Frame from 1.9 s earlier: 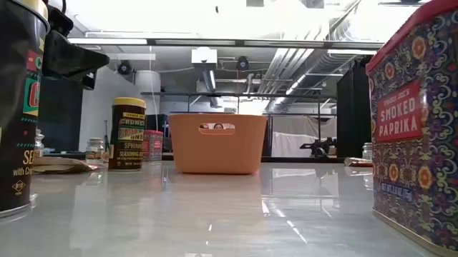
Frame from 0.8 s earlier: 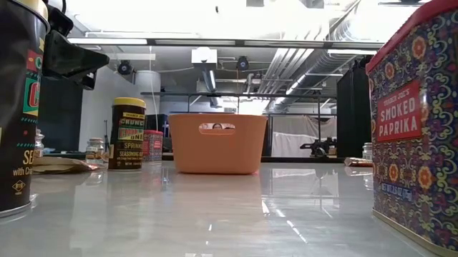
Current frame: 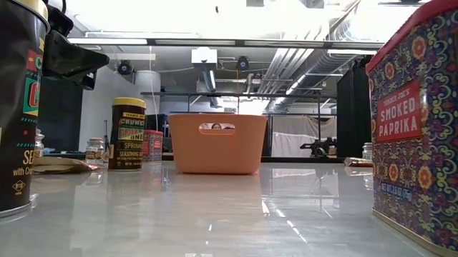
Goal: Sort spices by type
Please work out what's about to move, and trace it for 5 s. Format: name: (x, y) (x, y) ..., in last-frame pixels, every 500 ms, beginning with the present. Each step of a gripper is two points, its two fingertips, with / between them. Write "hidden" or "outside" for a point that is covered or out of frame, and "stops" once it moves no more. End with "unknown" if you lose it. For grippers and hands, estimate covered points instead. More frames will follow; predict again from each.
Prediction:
robot's right gripper: (359, 67)/(359, 68) (359, 67)/(359, 68) (359, 67)/(359, 68) (359, 67)/(359, 68) (359, 67)/(359, 68) (360, 25)/(360, 25) outside outside outside/(443, 31) (407, 21)/(395, 45) (427, 21)/(414, 50)

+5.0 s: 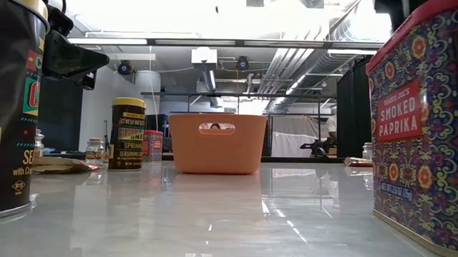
robot's right gripper: (427, 21)/(414, 50) outside/(430, 63) outside/(429, 83) outside/(418, 72) outside/(431, 103) outside/(420, 115) (449, 99)/(419, 109) outside outside outside outside

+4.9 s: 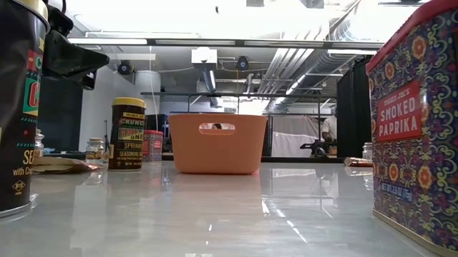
black seasoning can with yellow lid: (127, 134) (127, 134) (127, 134) (127, 134) (128, 134) (129, 134) (131, 135) (180, 81) (245, 10) hidden hidden
robot's right gripper: outside outside (159, 41)/(181, 68) (111, 73)/(132, 84) (105, 89)/(126, 94) (115, 107)/(136, 110) (118, 110)/(135, 115) (139, 62)/(152, 71) outside outside outside

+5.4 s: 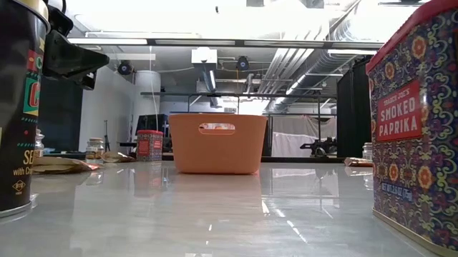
robot's right gripper: outside outside outside outside outside outside outside outside outside outside/(6, 42) outside/(11, 52)

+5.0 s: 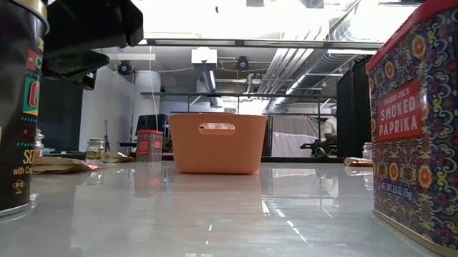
black seasoning can with yellow lid: (16, 106) (16, 106) (8, 90) (203, 33) (361, 12) hidden hidden hidden hidden hidden hidden
robot's right gripper: outside/(11, 52) outside/(9, 51) outside outside/(229, 25) outside outside outside outside outside outside outside

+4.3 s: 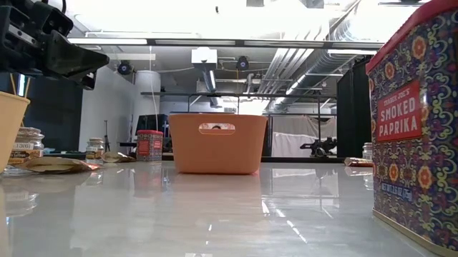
robot's left gripper: (109, 61)/(109, 61) (109, 61)/(109, 61) (109, 61)/(109, 61) outside (135, 57)/(144, 45) (145, 109)/(165, 104) (145, 128)/(164, 126) (142, 141)/(161, 140) (146, 132)/(158, 131) (205, 81)/(214, 73) (204, 122)/(214, 115)
robot's right gripper: outside outside outside outside (221, 15)/(230, 30) (230, 27)/(237, 41) (231, 27)/(237, 42) (232, 29)/(238, 43) (240, 13)/(245, 28) (251, 1)/(257, 16) (251, 1)/(257, 16)

